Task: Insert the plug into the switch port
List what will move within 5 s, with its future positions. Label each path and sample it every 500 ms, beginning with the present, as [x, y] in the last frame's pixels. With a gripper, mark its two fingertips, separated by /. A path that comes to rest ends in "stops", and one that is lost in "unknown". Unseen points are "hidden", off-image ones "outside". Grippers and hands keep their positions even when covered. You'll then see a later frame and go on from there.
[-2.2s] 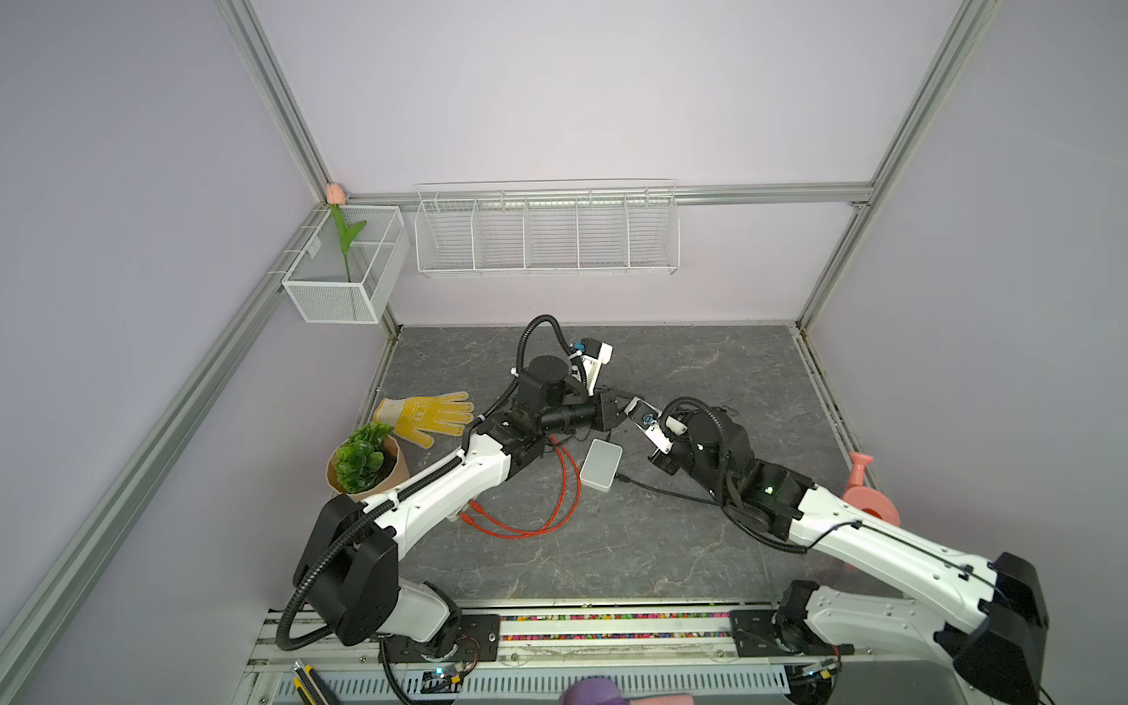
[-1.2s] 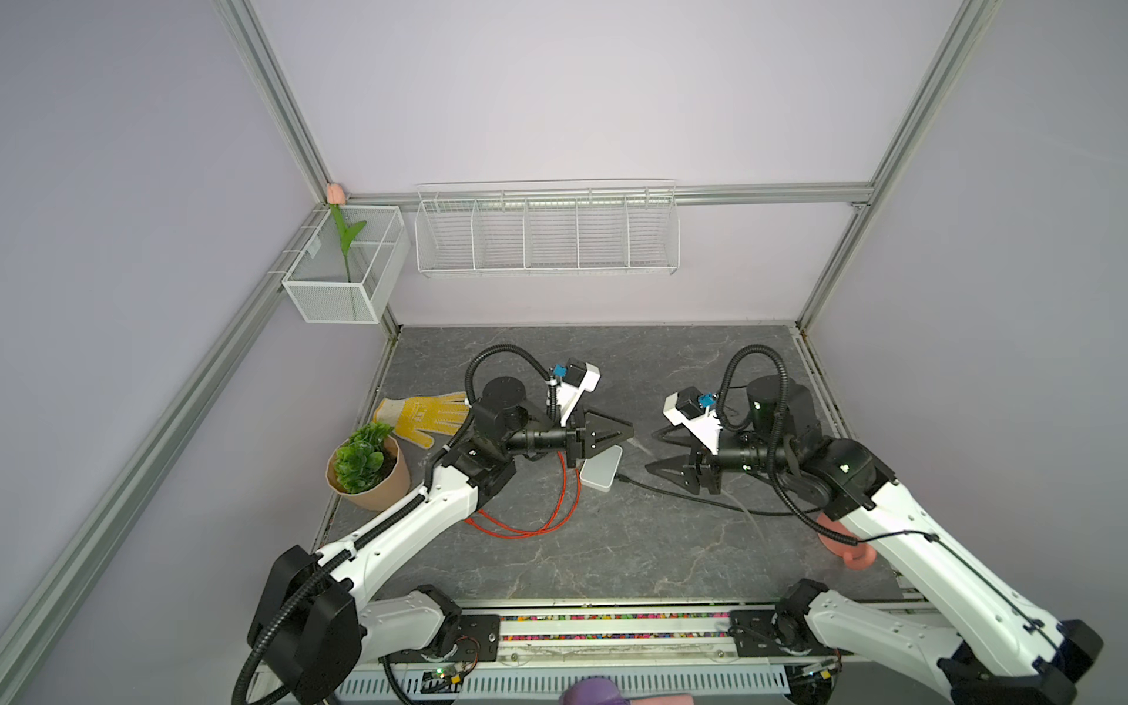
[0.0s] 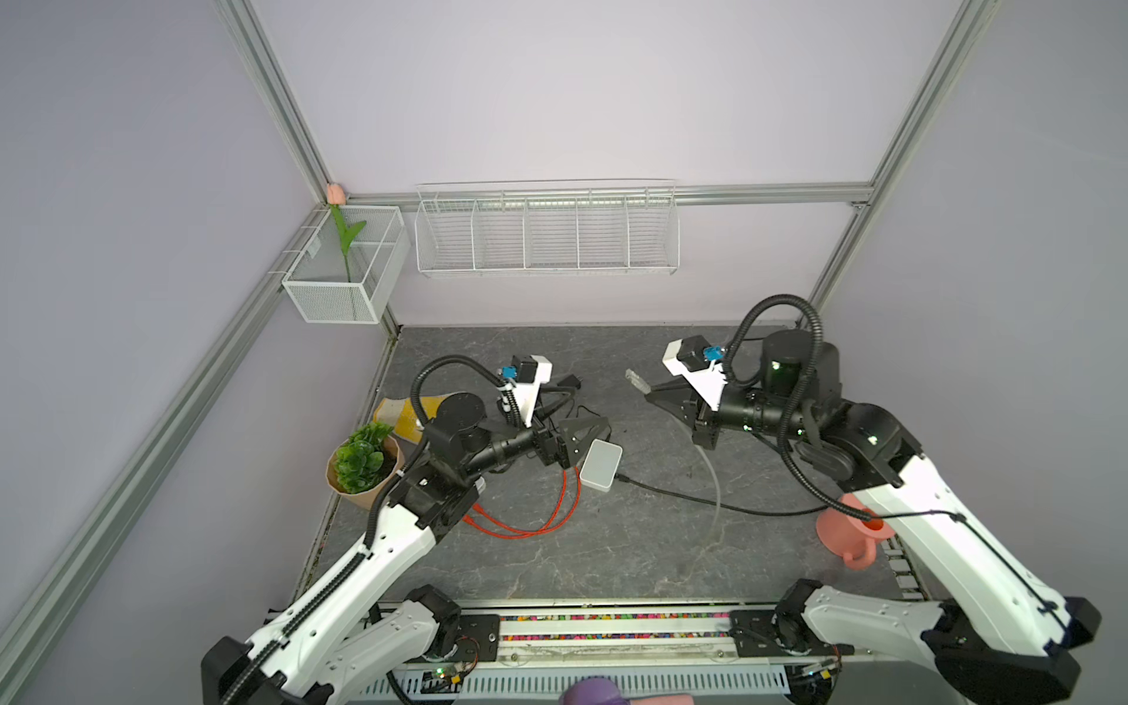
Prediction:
gray network cable with plug: [714, 478] [722, 483] [733, 498] [732, 496] [728, 493] [722, 492] [718, 492] stops
robot's left gripper: [575, 391]/[605, 420] [541, 396]/[580, 416] [538, 427]/[579, 437] [547, 445]/[584, 448] [574, 445]/[602, 445] [581, 448]/[600, 448] stops
robot's right gripper: [647, 396]/[648, 394] [680, 362]/[681, 360] [656, 454]/[657, 452] [645, 451]/[646, 449] [646, 463]/[647, 461] [642, 467]/[643, 466] stops

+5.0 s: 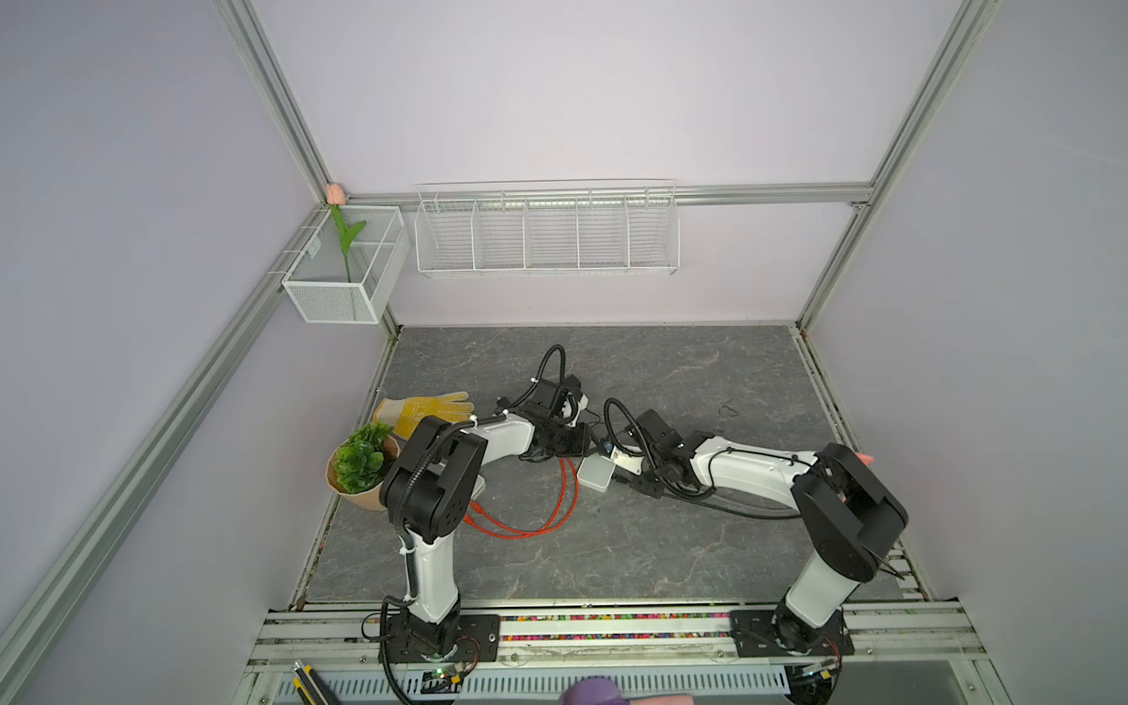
gray network cable with plug: [712, 493] [710, 495] [706, 497] [705, 498] [705, 500] [705, 502] [705, 502] [705, 502] [704, 488] [702, 474] [701, 467]
black network cable: [723, 509] [721, 511] [718, 515] [717, 518] [717, 520] [716, 520] [716, 522] [716, 522] [714, 503] [713, 485] [712, 478]
robot's left gripper: [589, 449]/[601, 448] [589, 448]/[600, 448] [589, 447]/[600, 446] [591, 446]/[602, 446] [591, 446]/[603, 446] [590, 443]/[601, 443] [591, 442]/[602, 442] [591, 442]/[602, 442] [578, 442]/[594, 441] [570, 443]/[592, 441] [542, 408]/[575, 407]
robot's right gripper: [636, 474]/[637, 472] [636, 475]/[637, 473] [632, 478]/[632, 476] [631, 474]/[632, 472] [629, 475]/[630, 473] [626, 473]/[627, 472] [624, 472]/[625, 470] [625, 471]/[626, 470] [620, 458]/[626, 451] [607, 426]/[615, 416] [631, 404]/[645, 392]

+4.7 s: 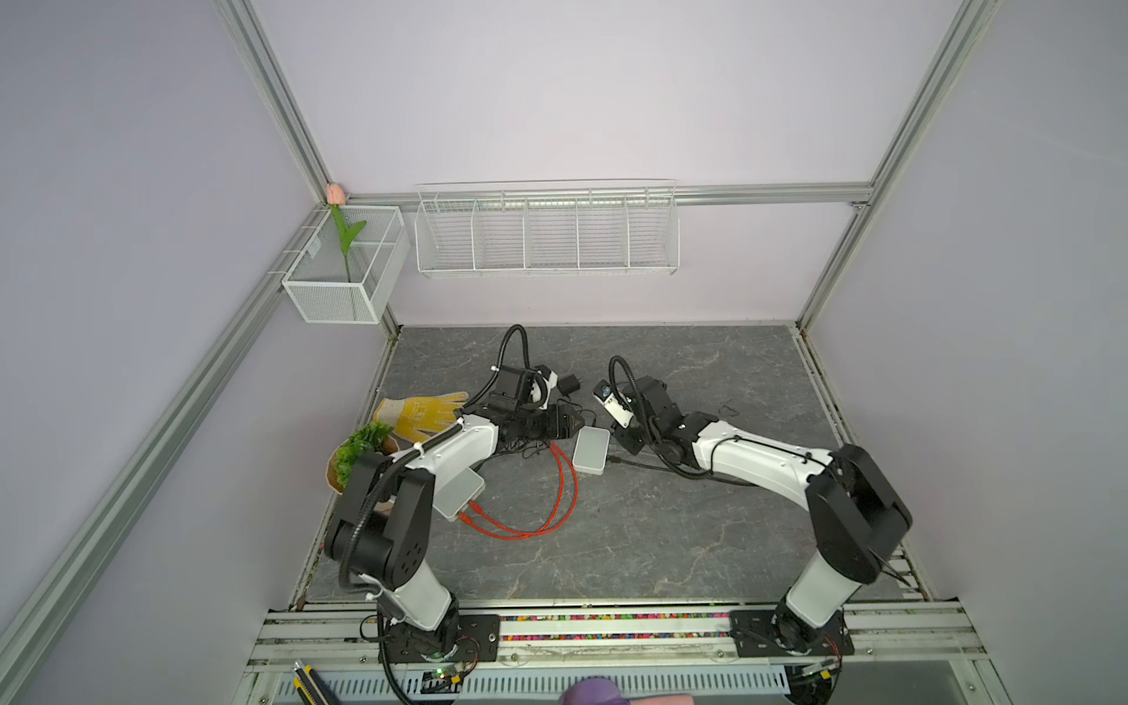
robot's left gripper: [558, 426]/[584, 424] [529, 398]/[566, 398] [489, 391]/[535, 391] [431, 419]/[486, 411] [414, 446]/[467, 433] [409, 462]/[462, 449] [414, 467]/[466, 456] [415, 464]/[467, 452] [414, 458]/[464, 443] [410, 457]/[459, 440] [393, 457]/[440, 434]
robot's right gripper: [615, 423]/[625, 412] [646, 396]/[664, 382] [712, 382]/[741, 370] [770, 418]/[810, 413] [763, 459]/[801, 459] [767, 466]/[807, 470] [767, 466]/[814, 474] [761, 460]/[810, 467] [762, 448]/[808, 456] [755, 437]/[799, 443] [748, 426]/[789, 432]

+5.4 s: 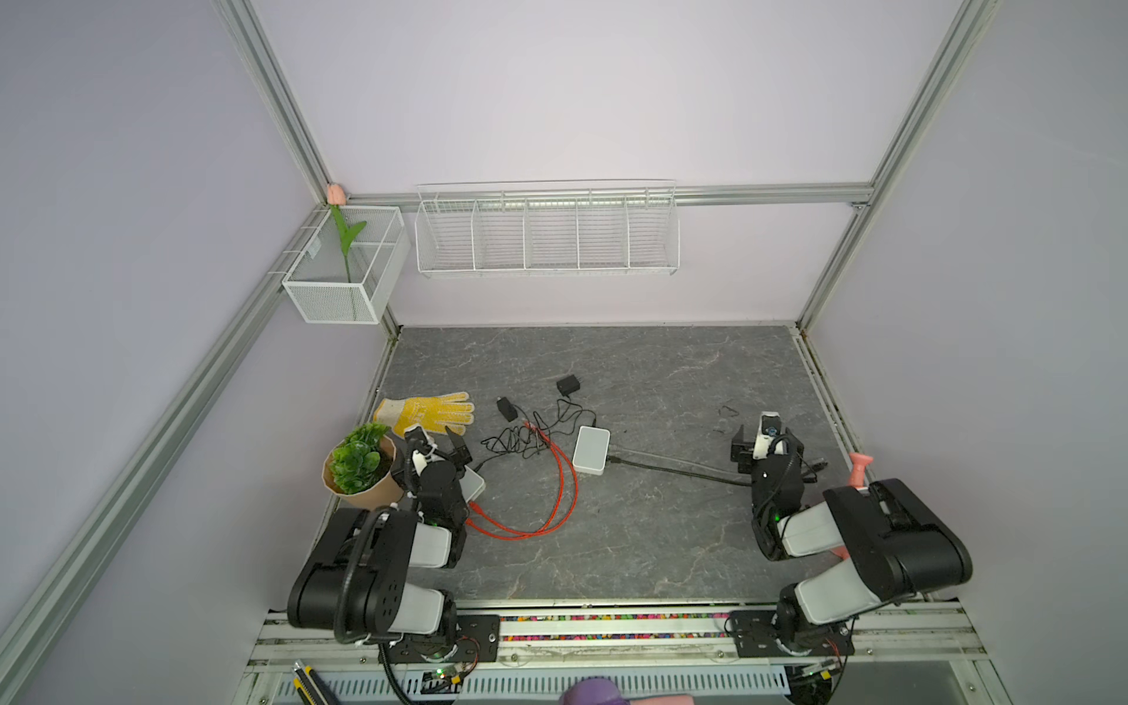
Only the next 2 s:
robot's left gripper: [401, 450]/[446, 430] [426, 441]/[472, 433] [428, 412]/[474, 406] stops

